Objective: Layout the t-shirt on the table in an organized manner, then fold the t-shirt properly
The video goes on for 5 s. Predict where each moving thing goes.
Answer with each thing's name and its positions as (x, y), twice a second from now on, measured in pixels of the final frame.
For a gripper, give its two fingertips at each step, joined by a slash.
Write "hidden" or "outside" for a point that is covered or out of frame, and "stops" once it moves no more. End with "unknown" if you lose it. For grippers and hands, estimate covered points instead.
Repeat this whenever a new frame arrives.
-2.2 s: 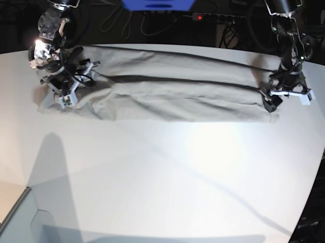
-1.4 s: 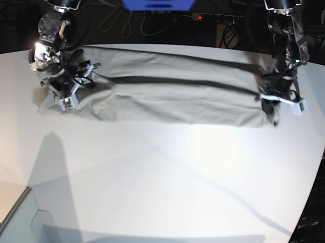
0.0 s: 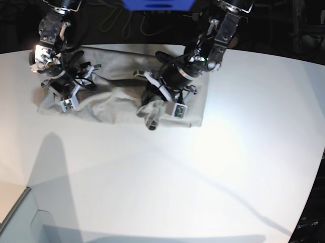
grey t-shirt: (126, 89) (126, 89) (127, 89) (127, 89) (129, 89) (133, 90) (138, 94) (153, 95) (179, 96) (181, 97) (185, 100)
robot's left gripper: (150, 102)/(145, 101) (156, 127)/(132, 117) (225, 123)/(207, 125) (267, 120)/(252, 126) (267, 119)/(252, 126) (282, 115)/(267, 123) (288, 105)/(274, 114) (287, 96)/(273, 104) (277, 87)/(263, 94) (233, 85)/(233, 85) (230, 106)/(230, 106)
robot's right gripper: (91, 87)/(78, 90) (91, 87)/(78, 91) (86, 92)/(72, 96) (65, 92)/(51, 92) (58, 87)/(45, 86) (60, 92)/(58, 92) (70, 111)/(68, 111) (149, 122)/(147, 124) (196, 104)/(195, 106) (195, 108)/(194, 110) (211, 106)/(210, 108)

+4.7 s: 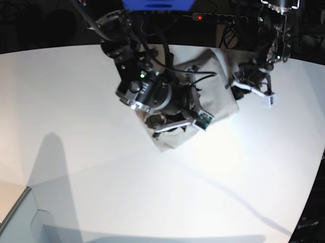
grey t-shirt: (183, 97) (186, 101) (188, 102) (185, 102) (185, 102) (183, 101) (181, 101) (180, 103) (180, 104) (180, 104) (184, 105)
robot's left gripper: (235, 97)/(235, 97) (231, 106)/(231, 106) (231, 110)/(231, 110) (231, 110)/(231, 110) (231, 108)/(231, 108) (232, 110)/(232, 110) (242, 119)/(229, 123) (218, 110)/(202, 114) (211, 111)/(195, 115) (202, 110)/(200, 111) (203, 127)/(203, 127)
robot's right gripper: (198, 110)/(197, 112) (214, 120)/(214, 122) (221, 110)/(221, 113) (237, 106)/(232, 126) (187, 128)/(175, 140) (209, 71)/(201, 83) (211, 72)/(204, 85) (167, 90)/(156, 101) (154, 88)/(142, 97) stops

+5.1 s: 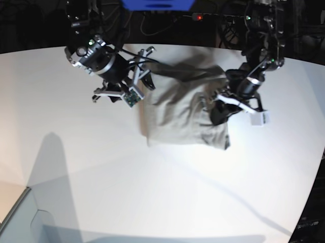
grey t-shirt: (185, 105) (198, 105) (200, 105) (211, 101) (204, 102) (197, 102) (173, 103) (147, 97) (138, 97) (139, 100) (139, 102)
robot's left gripper: (215, 123)/(214, 123) (230, 113)/(229, 113) (235, 116)/(234, 116) (249, 104)/(247, 106) (256, 98)/(243, 107) (241, 103)/(230, 111) (193, 128)/(190, 127) (137, 128)/(136, 124) (131, 131)/(130, 122) (135, 157)/(133, 141) (161, 184)/(154, 168)
robot's right gripper: (152, 88)/(140, 97) (153, 88)/(141, 98) (153, 89)/(141, 98) (153, 92)/(141, 102) (153, 92)/(141, 102) (152, 96)/(140, 106) (126, 106)/(113, 114) (73, 112)/(60, 115) (63, 107)/(50, 110) (64, 105)/(51, 108) (86, 101)/(73, 104)

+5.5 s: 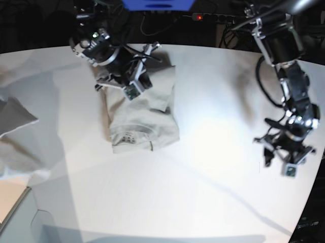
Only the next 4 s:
robot's left gripper: (281, 168)/(266, 166) (295, 135)/(280, 133) (292, 129)/(278, 127) (290, 120)/(275, 117) (276, 74)/(275, 74) (254, 21)/(254, 21) (228, 11)/(228, 11) (220, 9)/(220, 9) (215, 8)/(215, 8)
robot's right gripper: (149, 86)/(148, 86) (160, 72)/(159, 73) (136, 95)/(135, 96) (131, 92)/(130, 93) (113, 56)/(112, 57) (133, 1)/(132, 2) outside outside outside

